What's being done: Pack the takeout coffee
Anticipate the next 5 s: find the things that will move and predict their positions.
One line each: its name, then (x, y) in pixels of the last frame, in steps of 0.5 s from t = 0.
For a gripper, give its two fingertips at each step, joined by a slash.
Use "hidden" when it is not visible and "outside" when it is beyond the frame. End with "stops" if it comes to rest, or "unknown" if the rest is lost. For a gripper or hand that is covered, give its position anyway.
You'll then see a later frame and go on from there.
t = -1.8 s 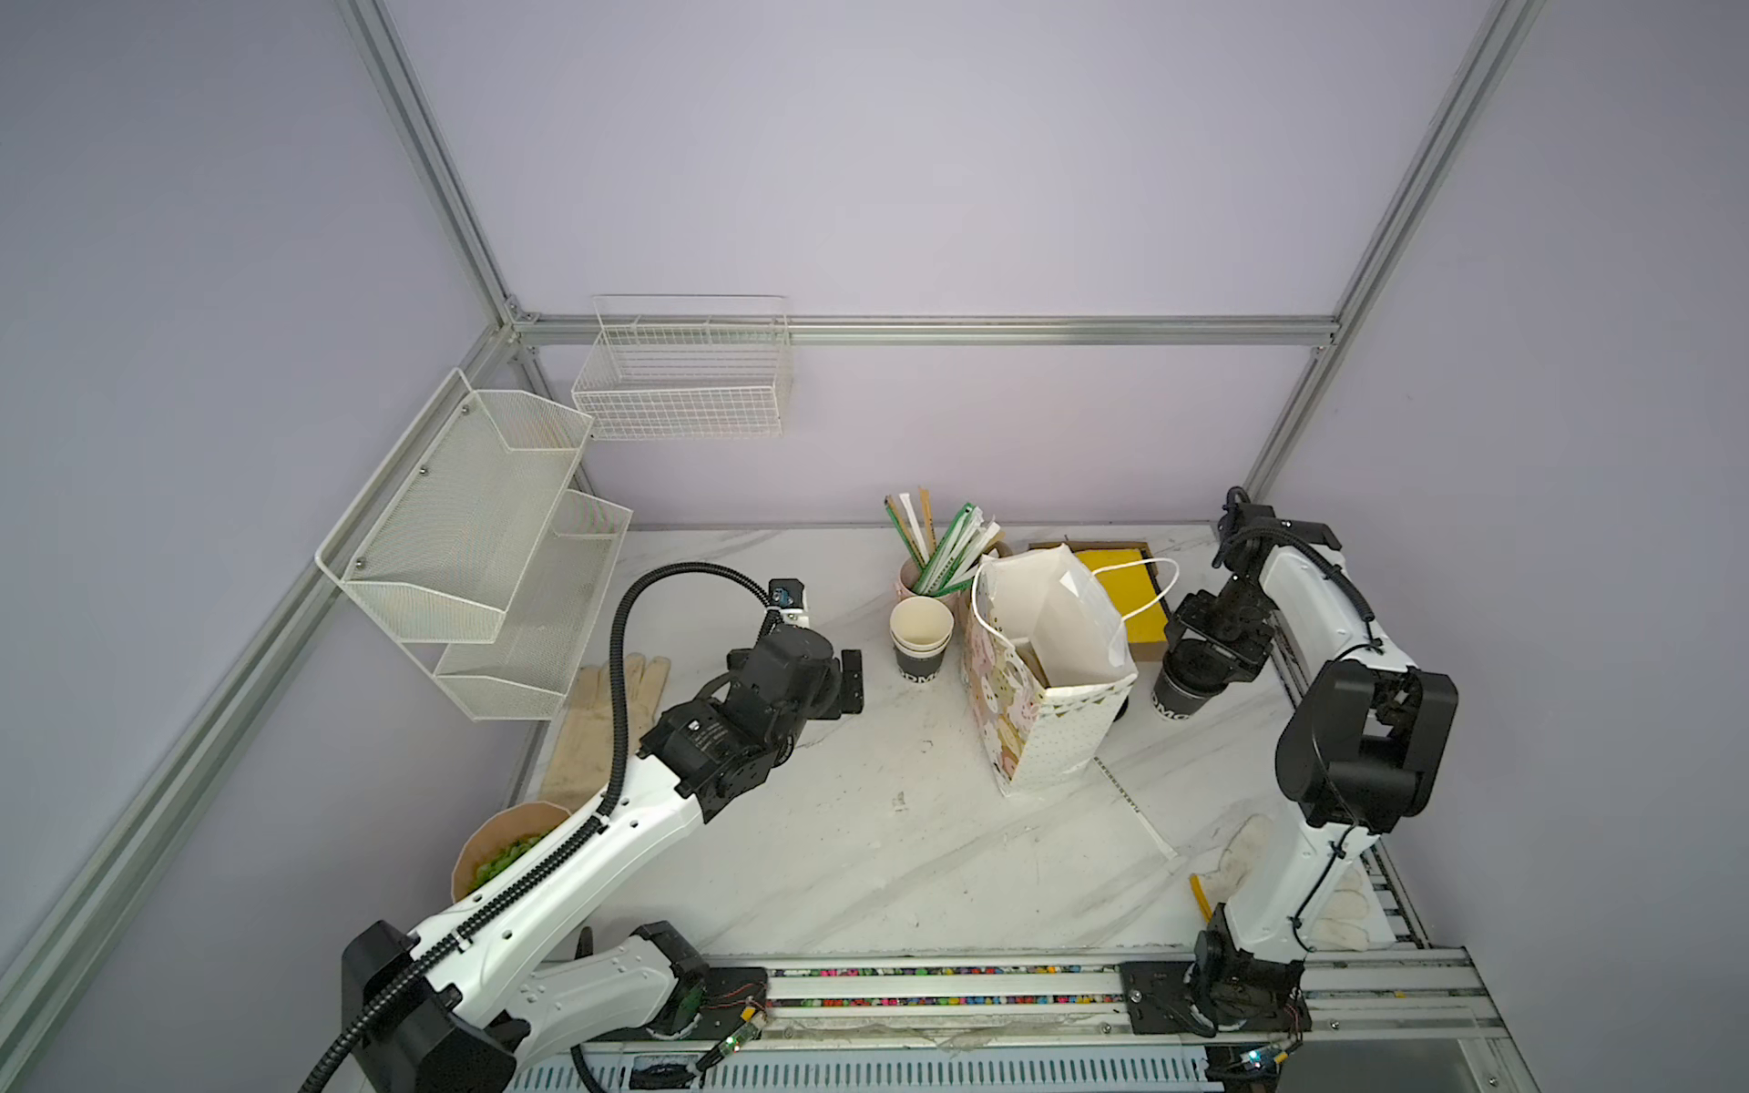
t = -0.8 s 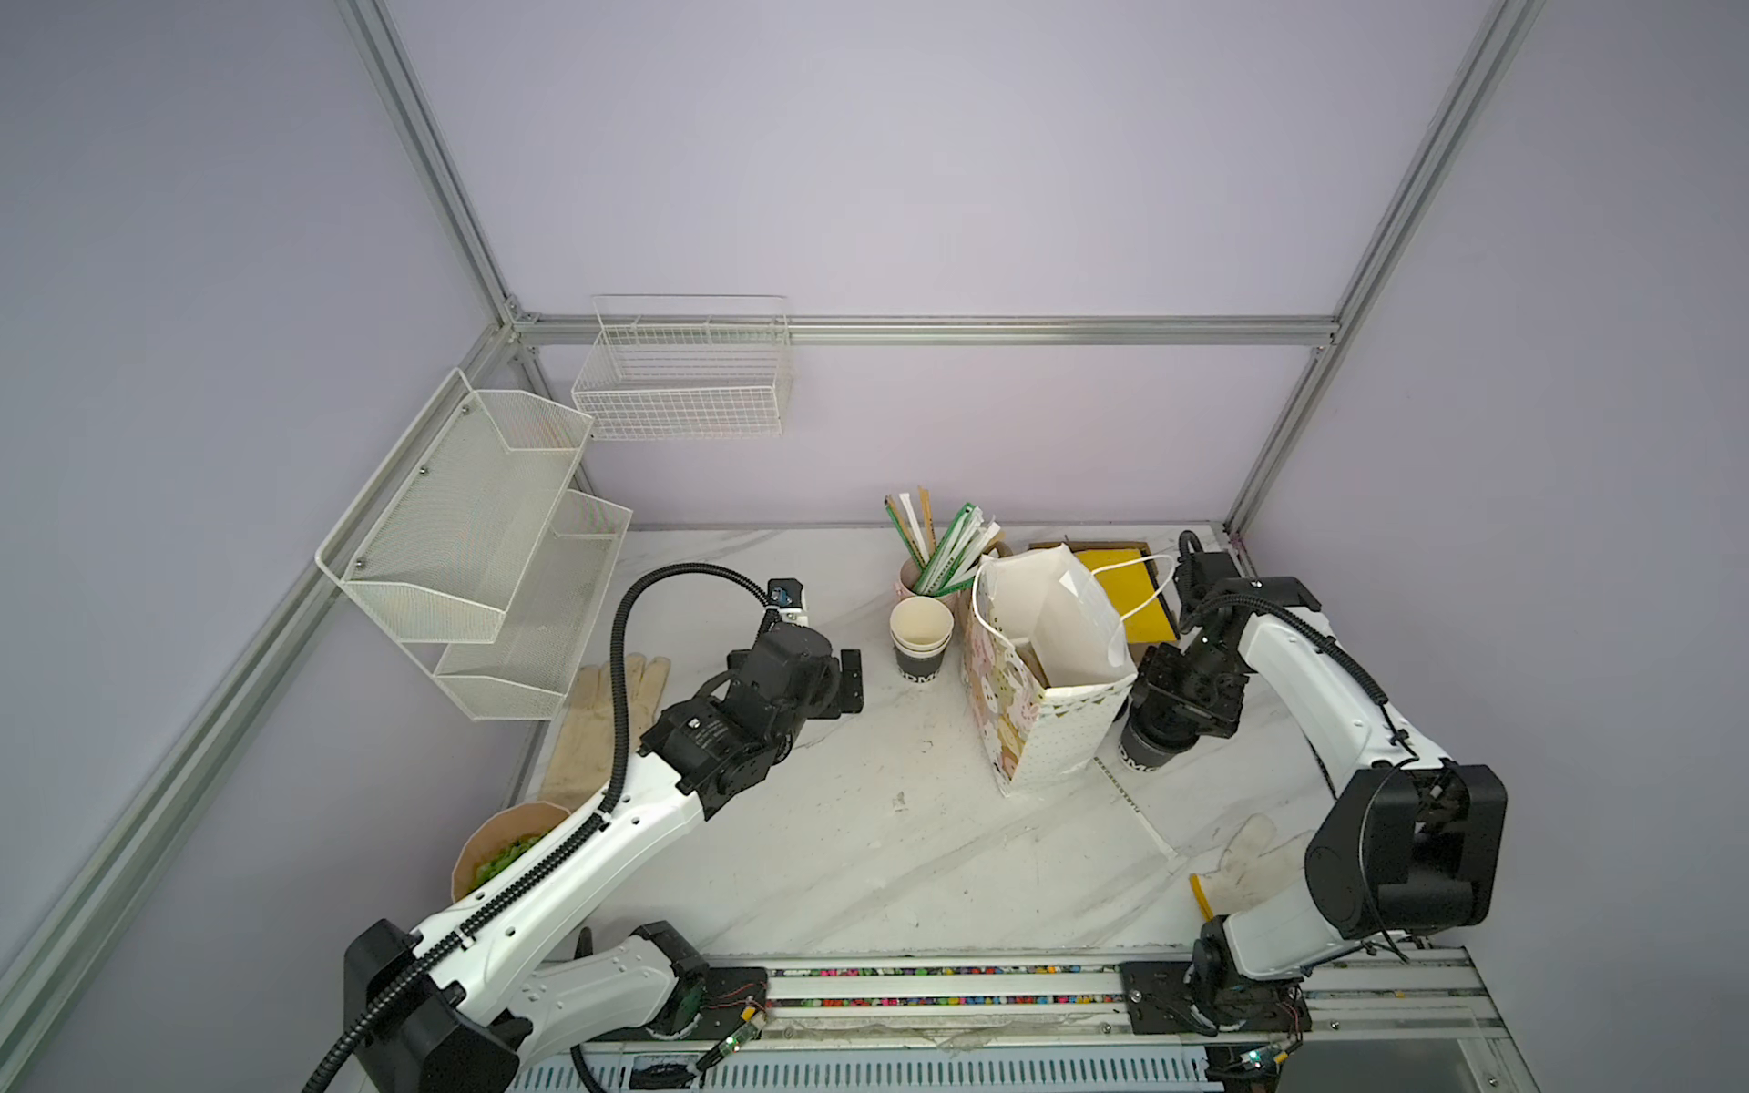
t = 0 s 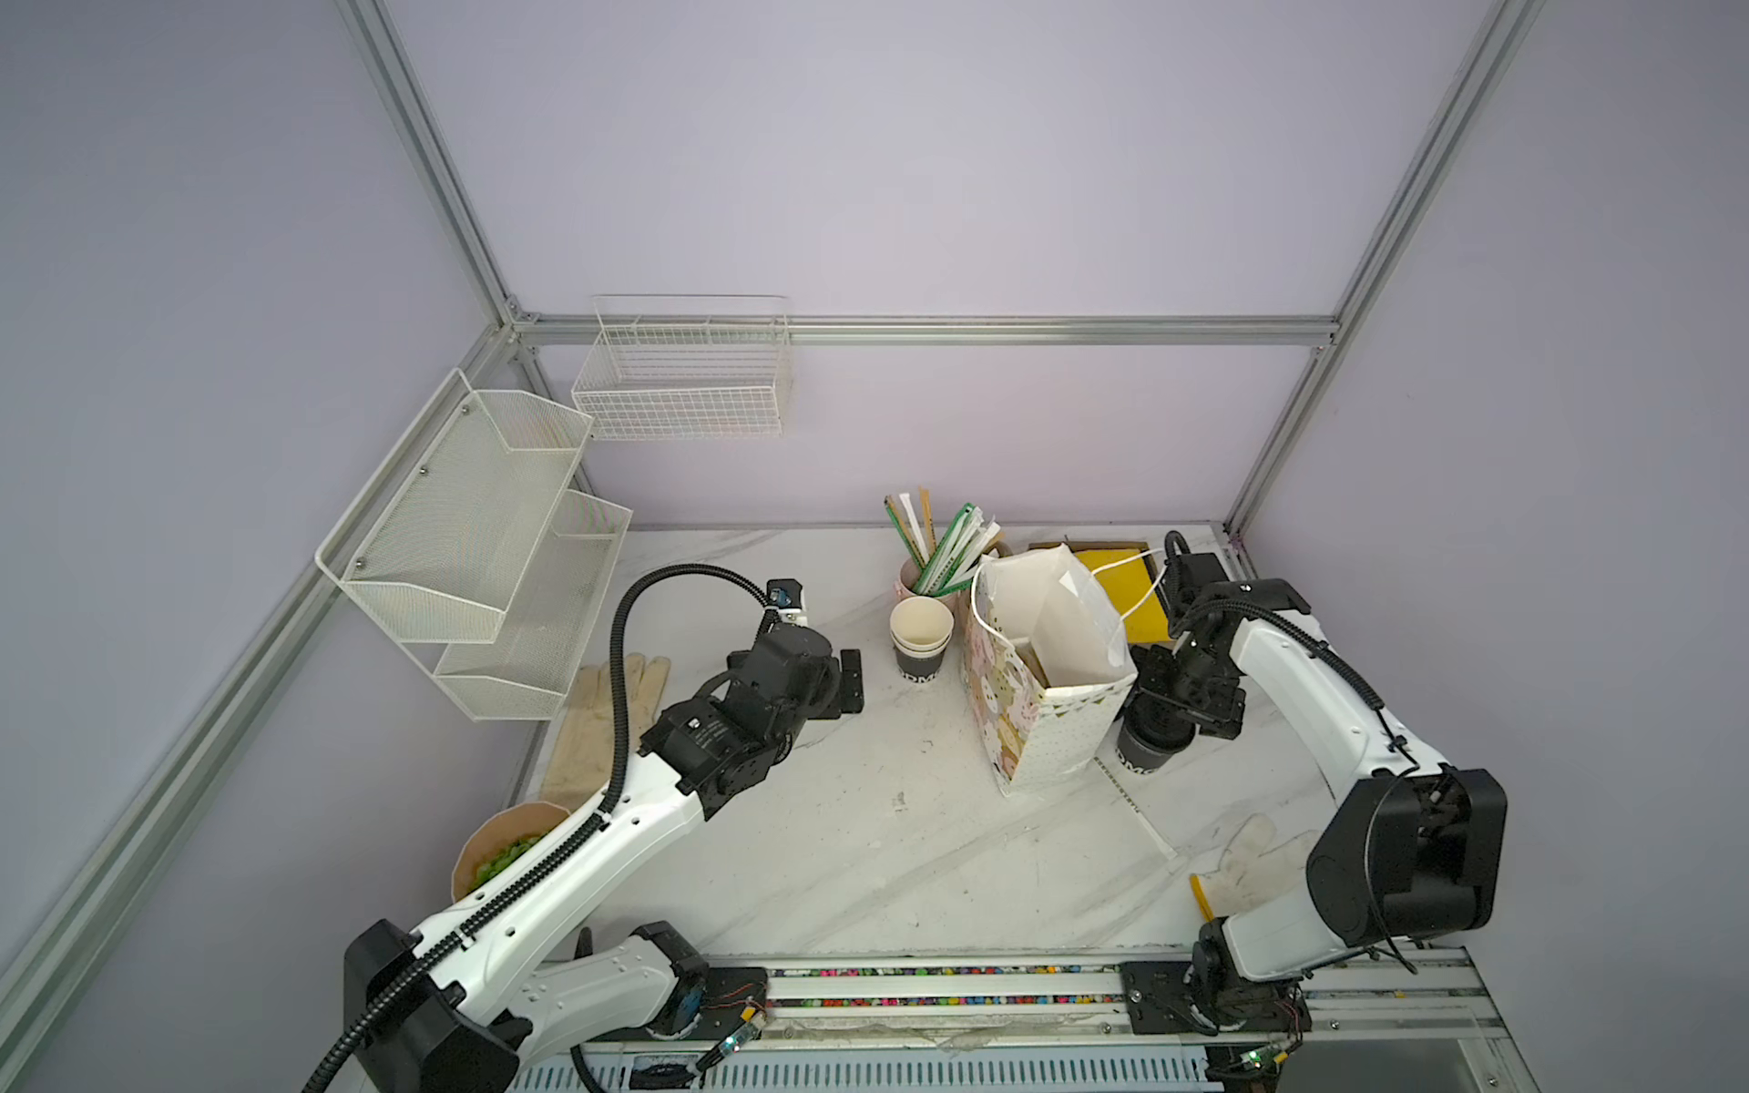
black lidded coffee cup: (1153, 732) (1153, 732) (1153, 732) (1150, 730) (1150, 730) (1150, 730) (1150, 727) (1150, 727) (1150, 725) (1187, 698) (1235, 617)
robot's right gripper: (1128, 701)/(1200, 730) (1130, 709)/(1198, 736) (1132, 711)/(1189, 732) (1131, 705)/(1191, 727) (1125, 703)/(1185, 727) (1127, 703)/(1189, 734) (1131, 703)/(1186, 731) (1131, 704)/(1188, 733) (1134, 705)/(1186, 730) (1158, 691)/(1212, 717) (1242, 605)/(1305, 638)

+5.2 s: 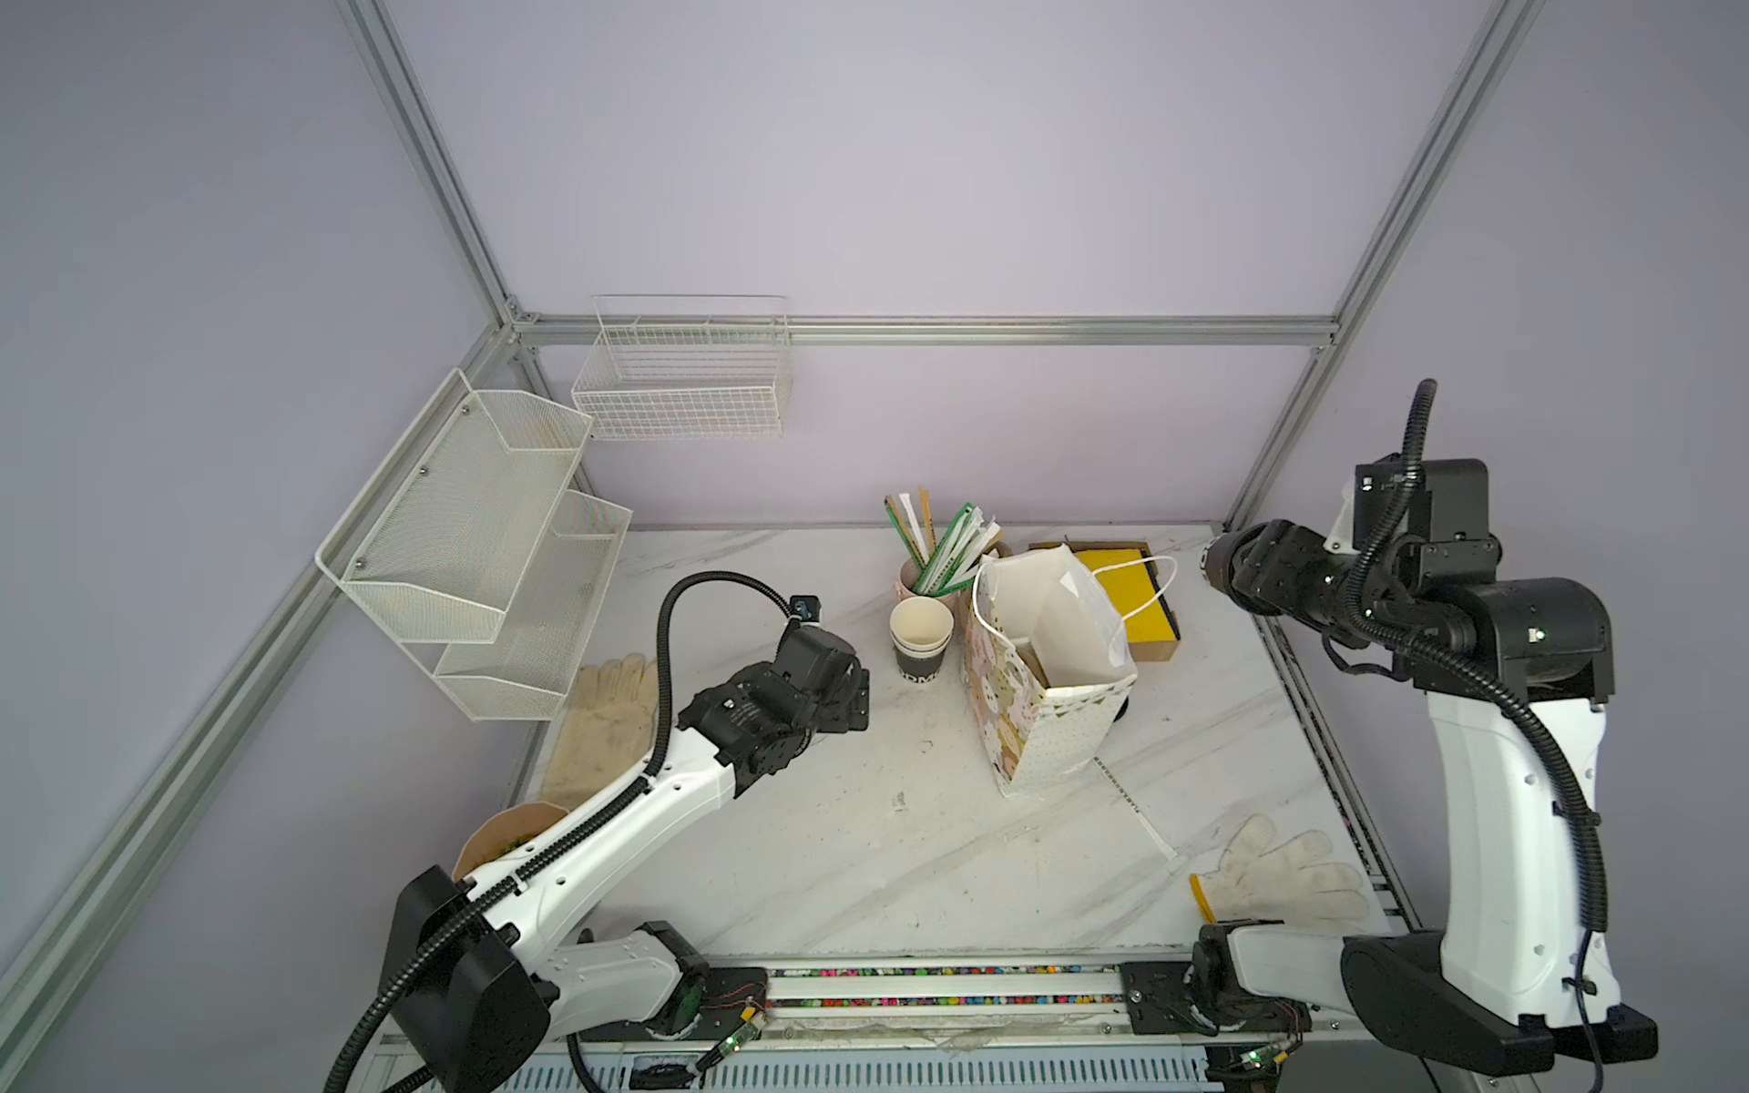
black lidded coffee cup: (1249, 566) (1143, 529) (1088, 586) (1062, 629) (1050, 649) (1049, 657) stops
robot's right gripper: (1240, 555)/(1301, 589) (1156, 520)/(1211, 543) (1076, 584)/(1134, 595) (1034, 629)/(1090, 632) (1026, 657)/(1082, 656) (1031, 674)/(1087, 672) (1028, 694)/(1083, 691) (1035, 703)/(1089, 701) (1035, 693)/(1089, 694) (1034, 690)/(1088, 692) (1041, 709)/(1095, 709)

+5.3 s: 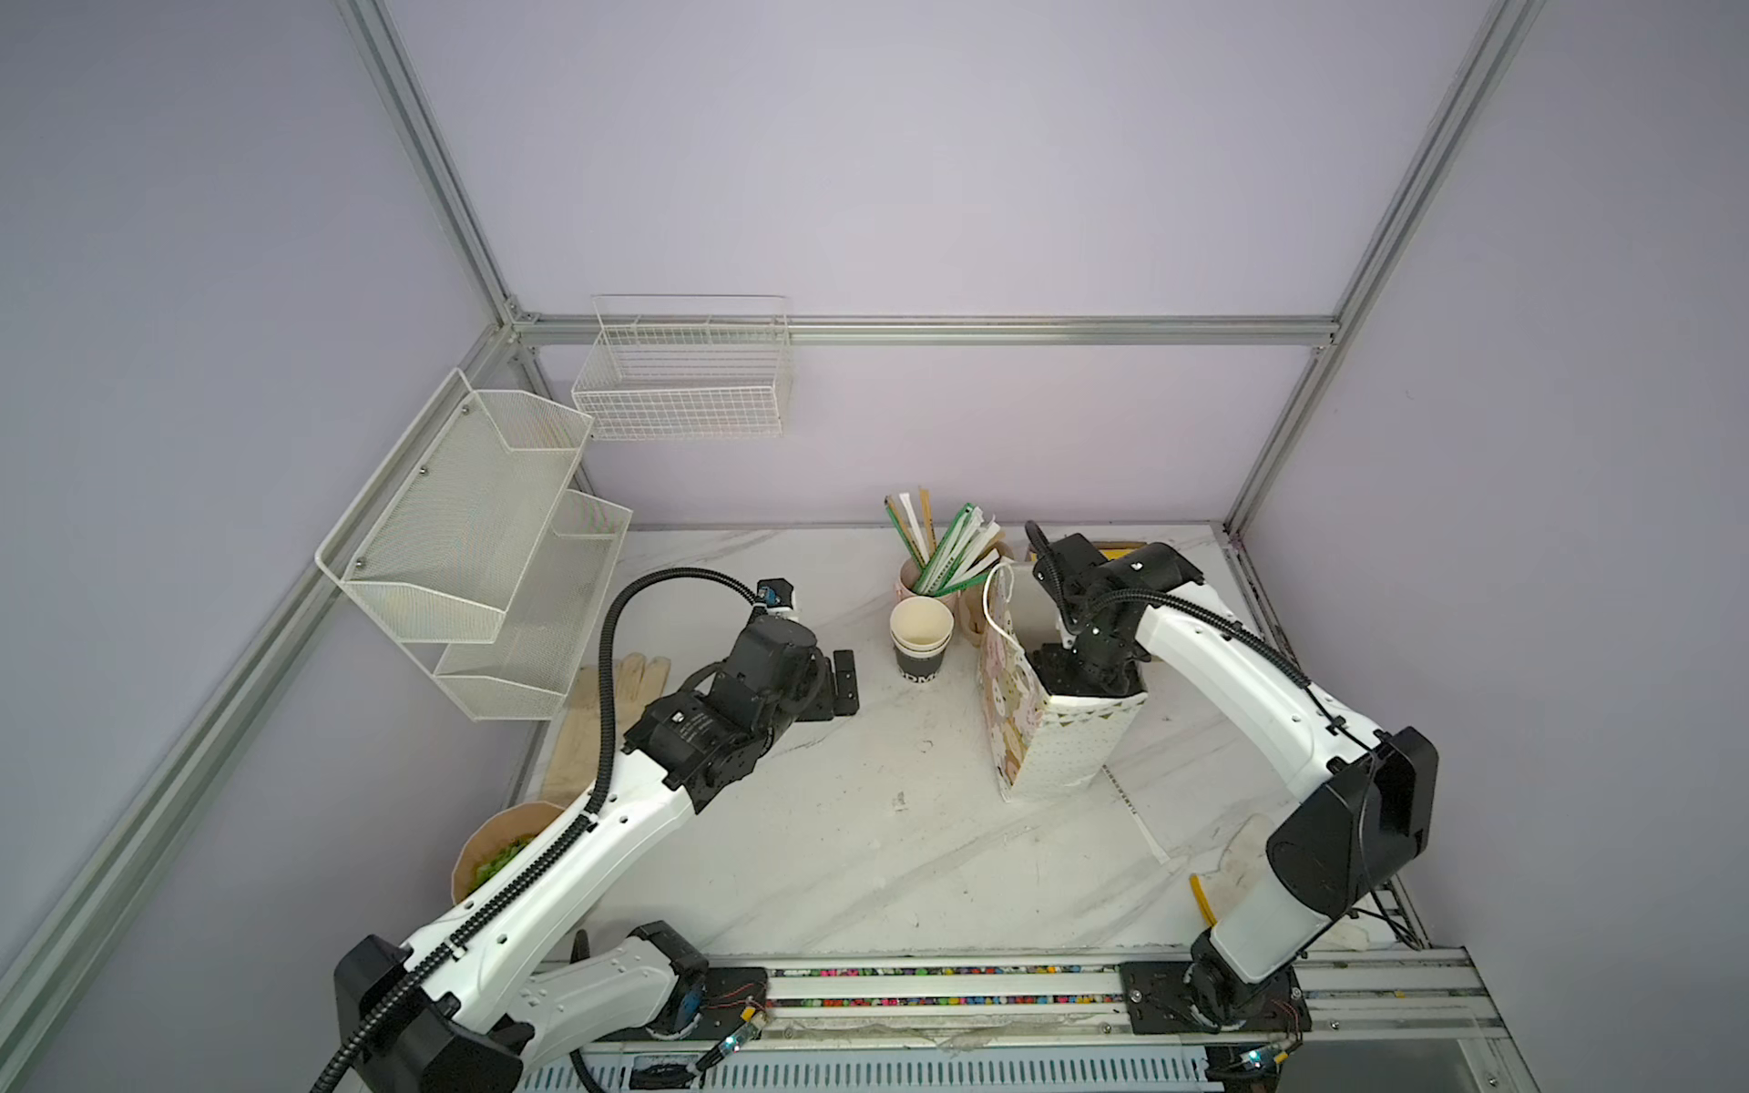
robot's right gripper: (1040, 710)/(1095, 710) (1038, 713)/(1092, 713) (1037, 714)/(1091, 714) (1038, 717)/(1092, 717) (1038, 724)/(1093, 724) (1039, 727)/(1093, 727) (1040, 733)/(1094, 733) (1029, 739)/(1084, 738) stops

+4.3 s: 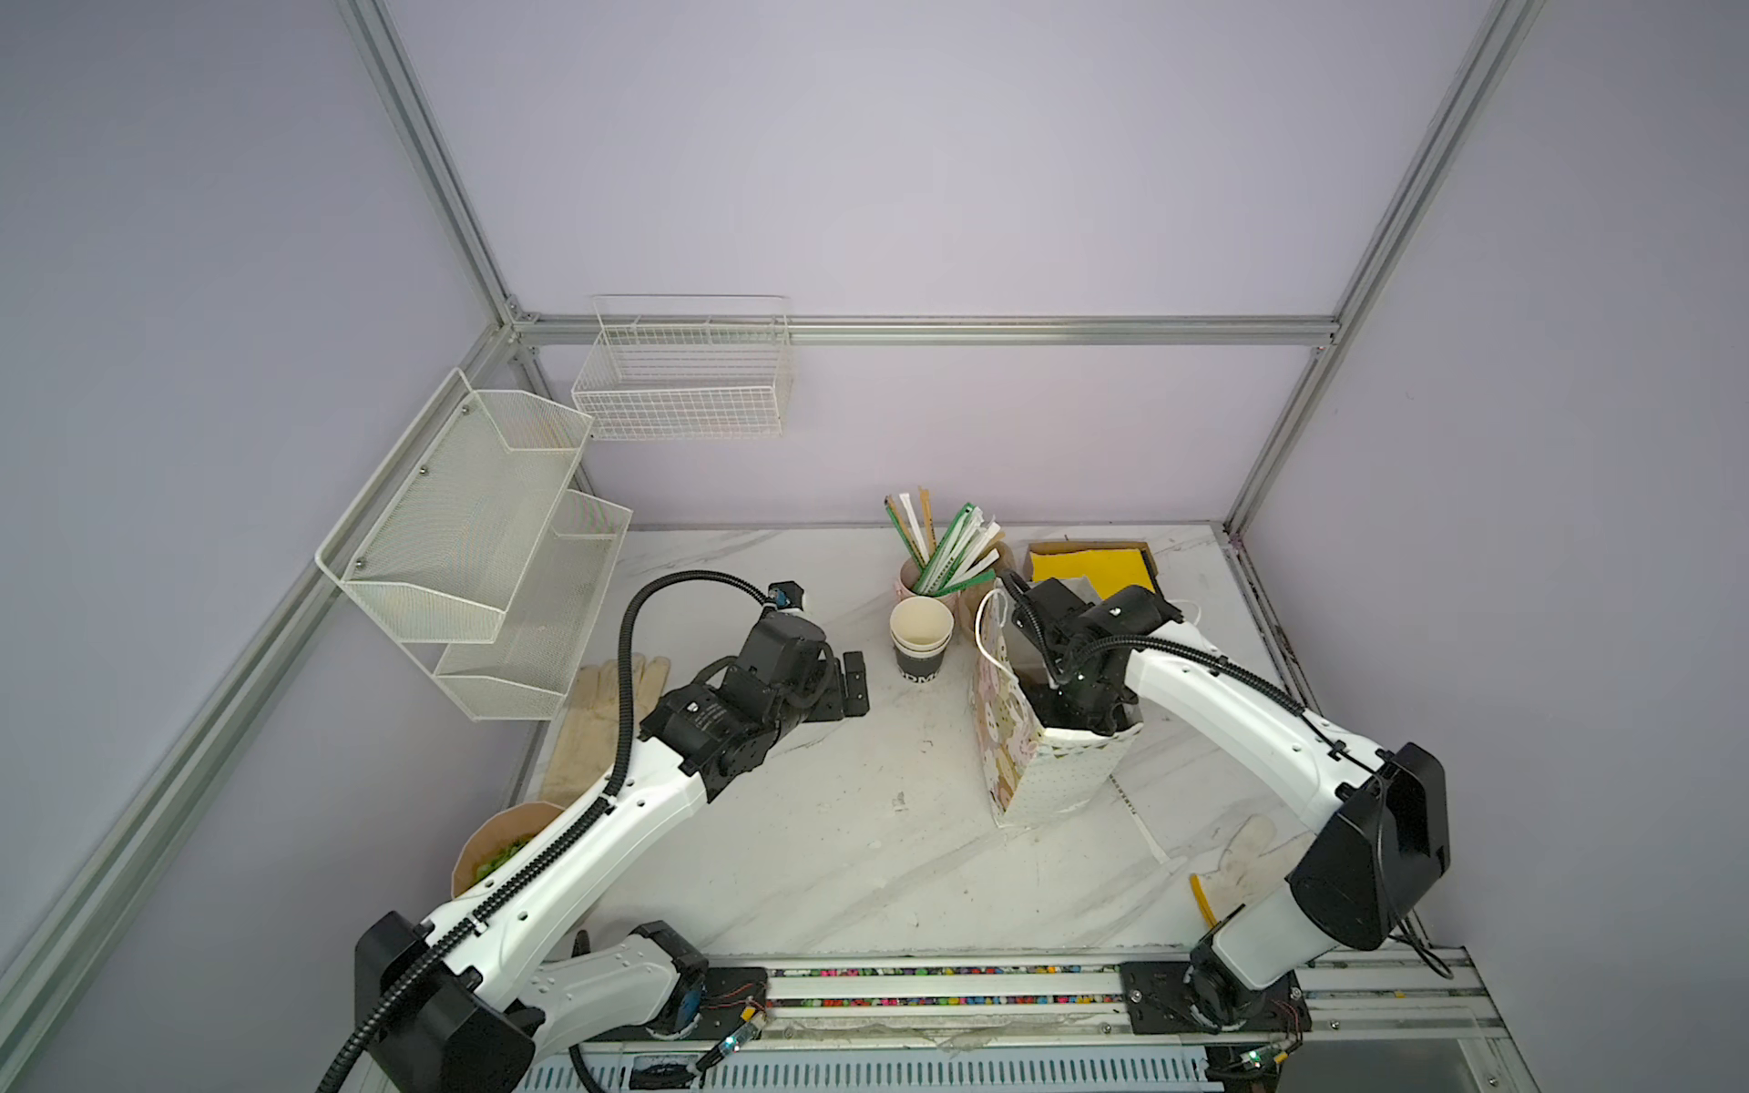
black lidded coffee cup: (1052, 700) (1047, 691) (1041, 683) (1028, 672) (1028, 670) hidden hidden hidden hidden hidden hidden
robot's right gripper: (1028, 750)/(1083, 750) (1026, 747)/(1081, 747) (1018, 722)/(1072, 724) (1005, 706)/(1057, 708) (1007, 705)/(1060, 707) (1010, 718)/(1063, 720) stops

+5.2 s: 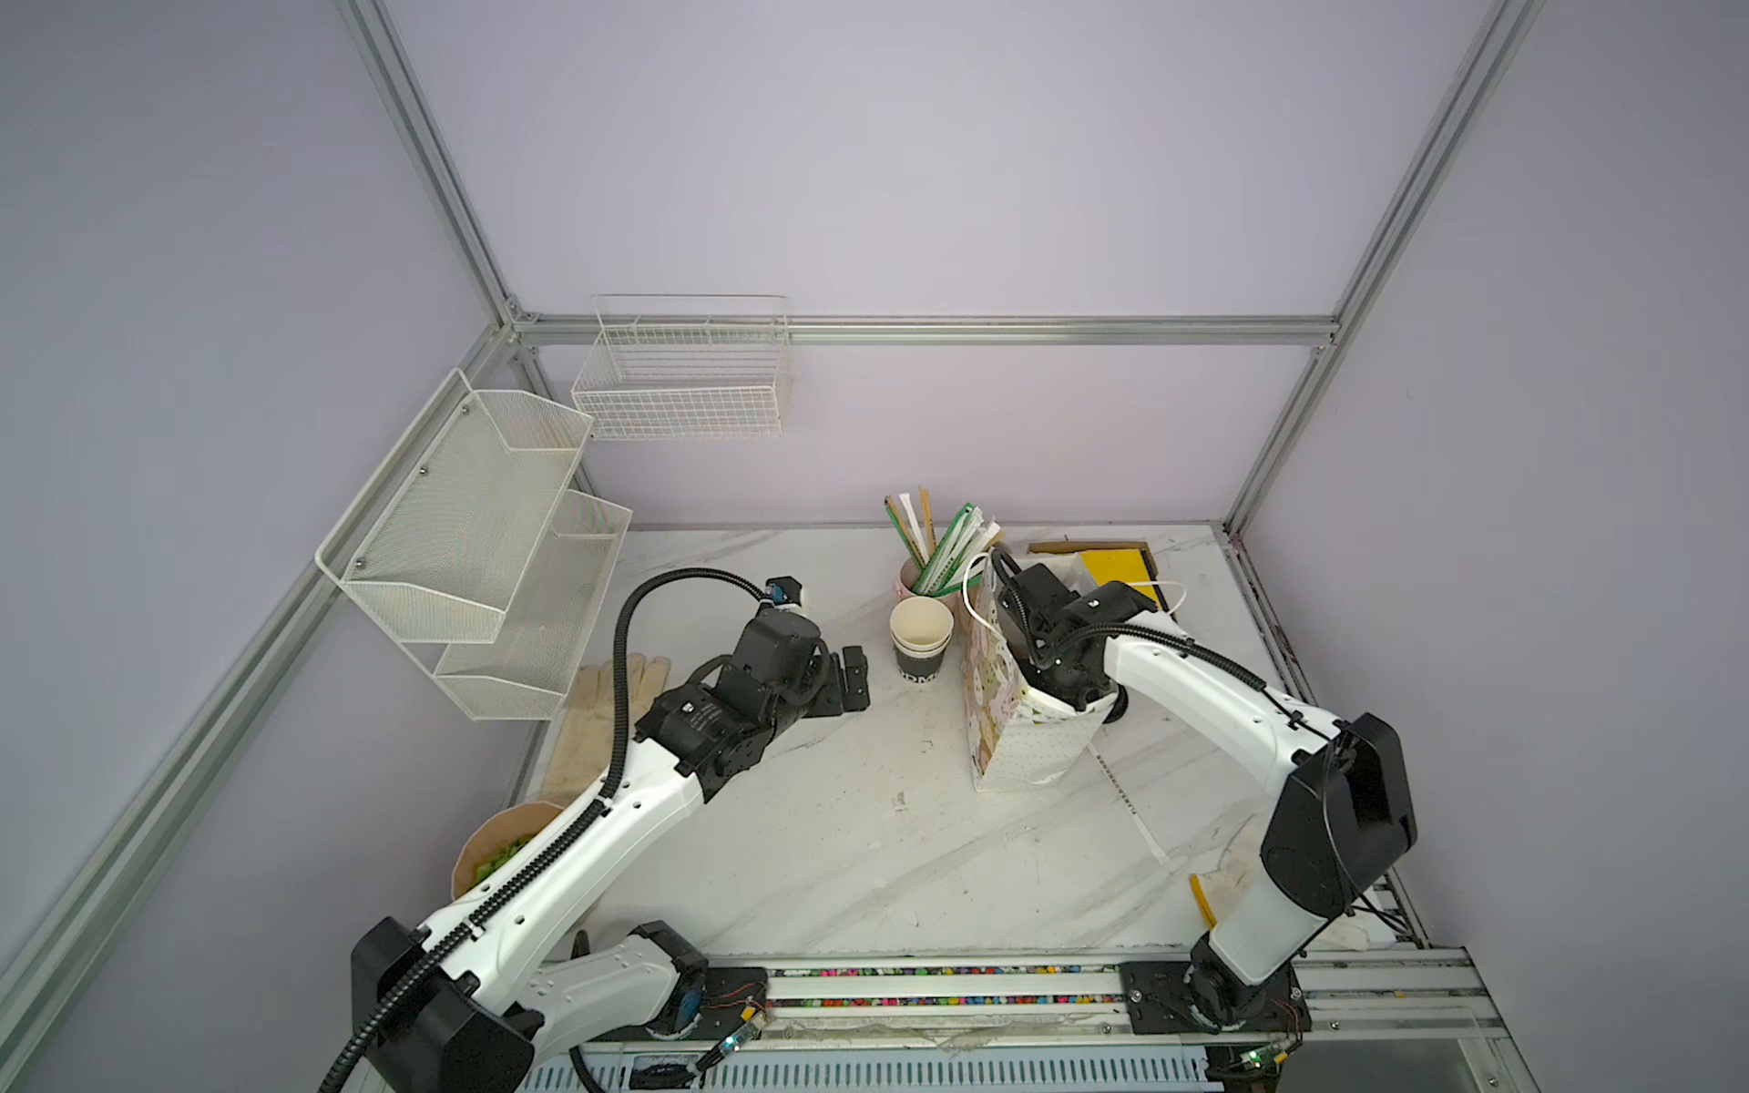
robot's left gripper: (791, 669)/(864, 663) (791, 669)/(864, 663) (791, 669)/(864, 663) (791, 669)/(864, 663) (791, 669)/(864, 663) (791, 669)/(864, 663) (791, 669)/(864, 663) (791, 669)/(864, 663) (792, 669)/(865, 664) (790, 663)/(863, 656) (812, 558)/(879, 538)
robot's right gripper: (1006, 725)/(1056, 726) (1006, 725)/(1056, 725) (1005, 724)/(1056, 725) (1006, 723)/(1056, 723) (999, 716)/(1056, 716) (993, 711)/(1057, 710) (989, 703)/(1060, 702) (992, 681)/(1064, 681) (997, 651)/(1070, 652) (998, 570)/(1075, 579) (1047, 527)/(1124, 541)

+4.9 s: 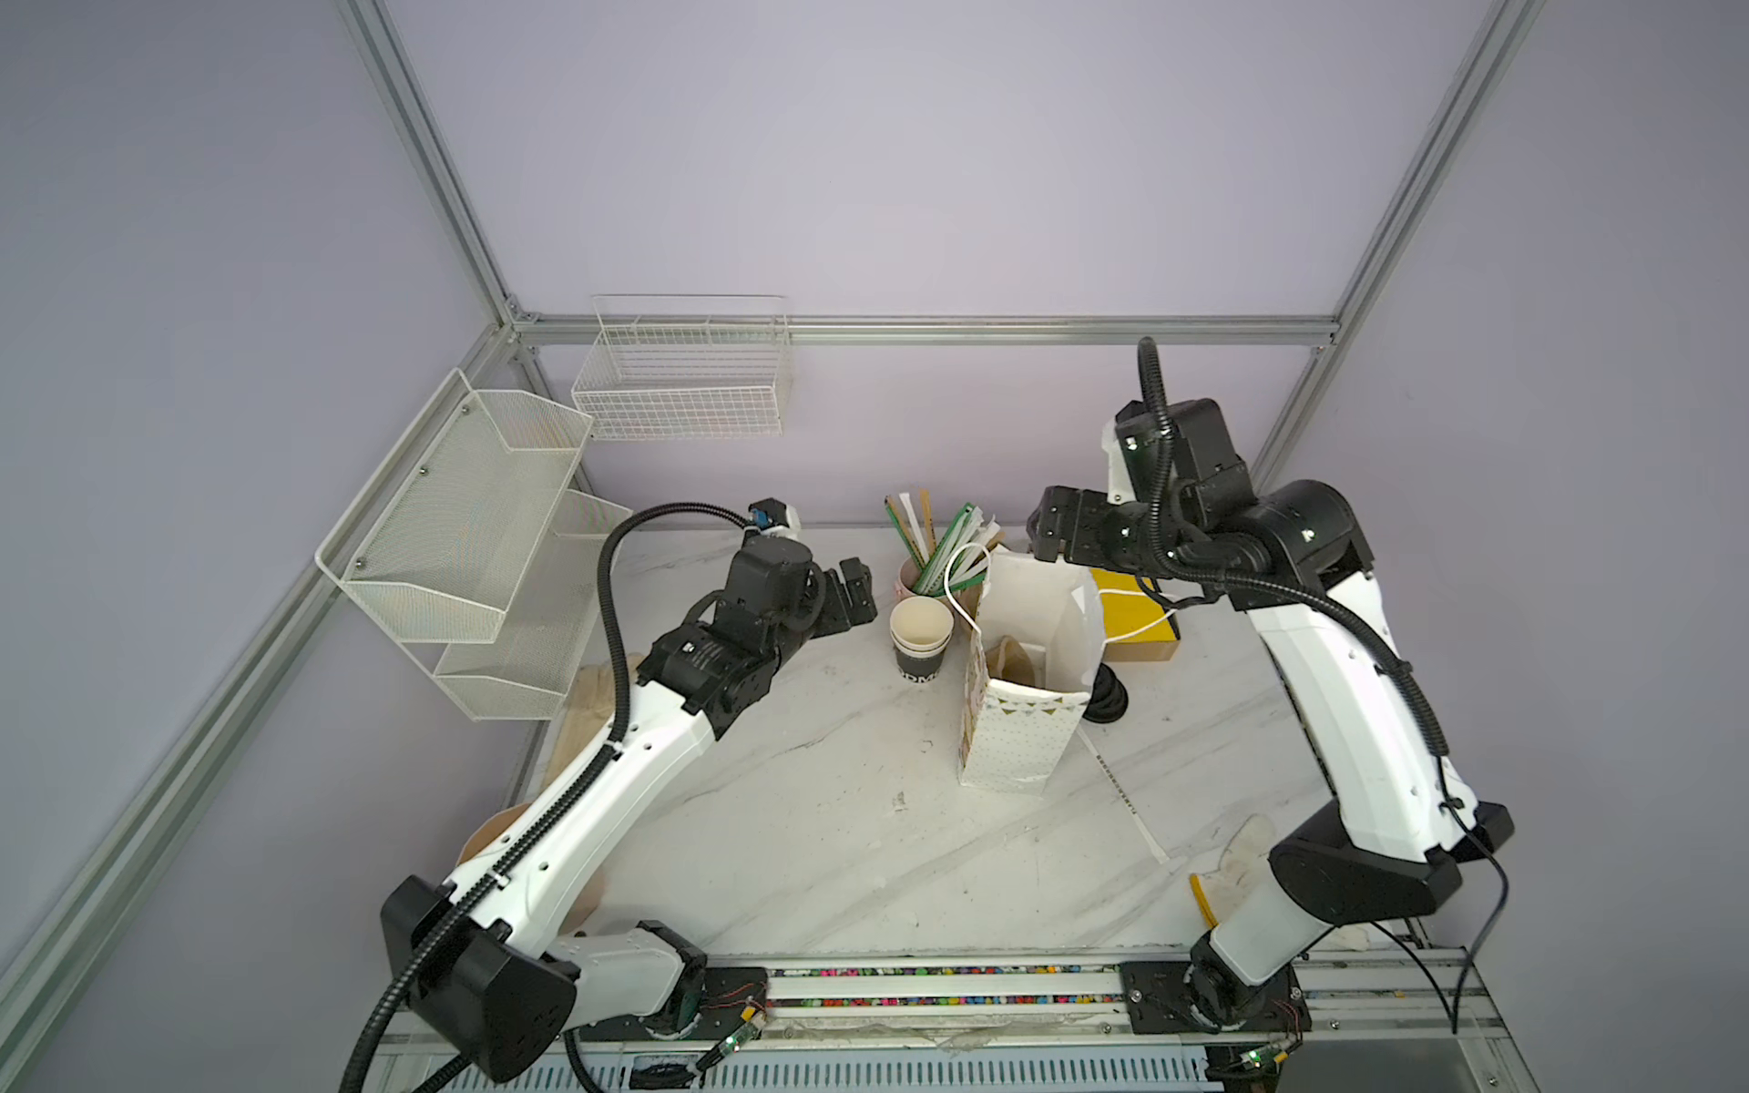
robot's left gripper: (797, 589)/(868, 571) (849, 542)/(899, 525) (864, 518)/(899, 507) (888, 518)/(925, 503) (857, 524)/(891, 508) (861, 535)/(891, 521) (867, 525)/(896, 511) (871, 507)/(898, 494) (876, 512)/(895, 504) (886, 505)/(896, 501) (891, 503)/(892, 502)
robot's right gripper: (1031, 525)/(1109, 538) (1066, 545)/(1141, 556) (1057, 560)/(1129, 570) (1052, 559)/(1124, 569) (1034, 547)/(1105, 559) (1038, 552)/(1108, 564) stops

